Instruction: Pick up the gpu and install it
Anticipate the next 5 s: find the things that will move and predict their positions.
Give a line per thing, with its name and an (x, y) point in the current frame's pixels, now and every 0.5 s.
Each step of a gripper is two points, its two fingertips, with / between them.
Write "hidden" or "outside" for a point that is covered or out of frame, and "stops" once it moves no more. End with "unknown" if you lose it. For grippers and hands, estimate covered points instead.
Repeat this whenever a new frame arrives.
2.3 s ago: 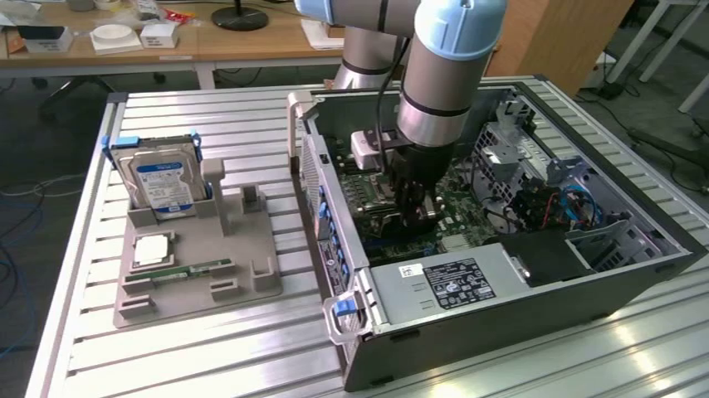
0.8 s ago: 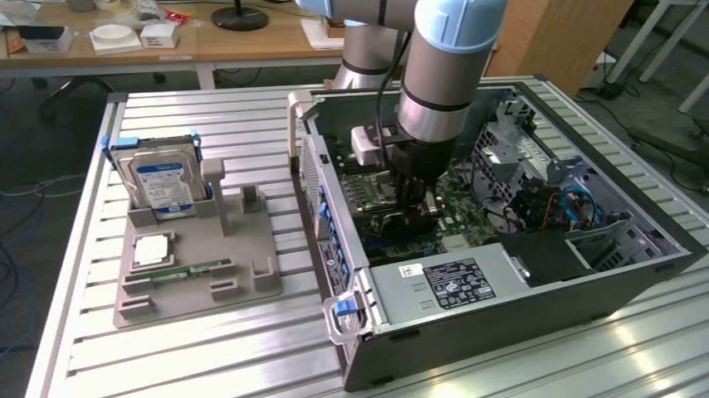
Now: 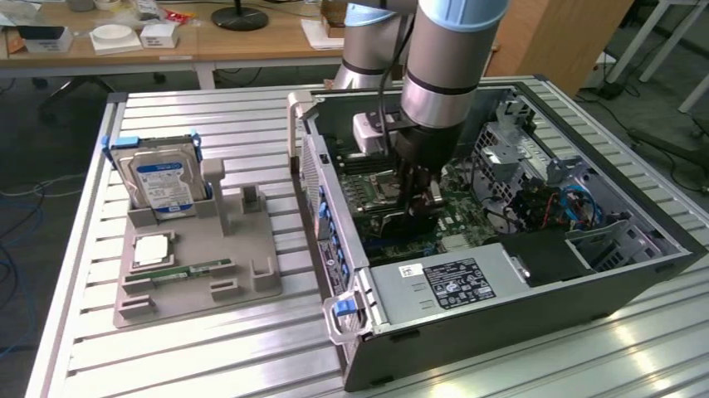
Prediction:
gripper: (404, 208)/(410, 220) (407, 203)/(412, 215) (408, 204)/(412, 212) (410, 208)/(410, 208) (410, 208)/(410, 208) (410, 208)/(410, 208) (410, 208)/(410, 208) (402, 209)/(402, 210) (399, 209)/(399, 209) (396, 207)/(396, 207) (392, 203)/(392, 203)

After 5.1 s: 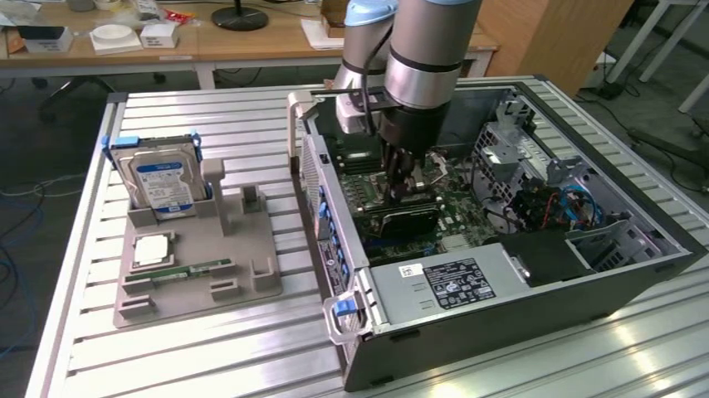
gripper: (391, 203)/(391, 203) (379, 203)/(379, 203) (368, 199)/(368, 199) (359, 199)/(359, 199) (353, 200)/(353, 200) (352, 200)/(352, 200) (346, 200)/(346, 200) stops

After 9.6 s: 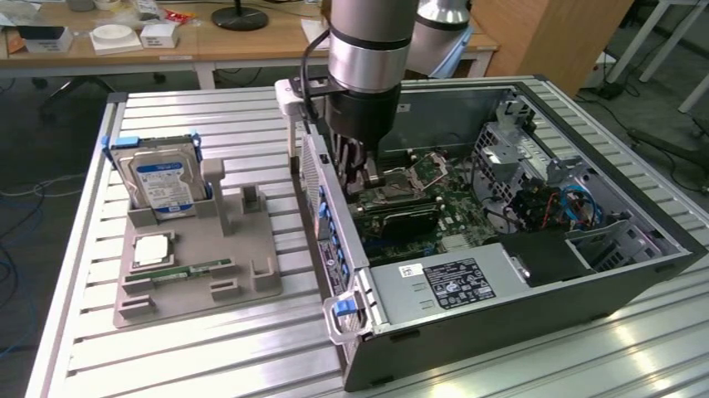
gripper: (348, 201)/(348, 201) (346, 202)/(346, 202) (346, 203)/(346, 203) (347, 205)/(347, 205) (352, 205)/(352, 205) (357, 205)/(357, 205) (357, 208)/(358, 208) (361, 209)/(361, 209) (367, 209)/(367, 209) (373, 210)/(373, 210) (379, 209)/(379, 209)

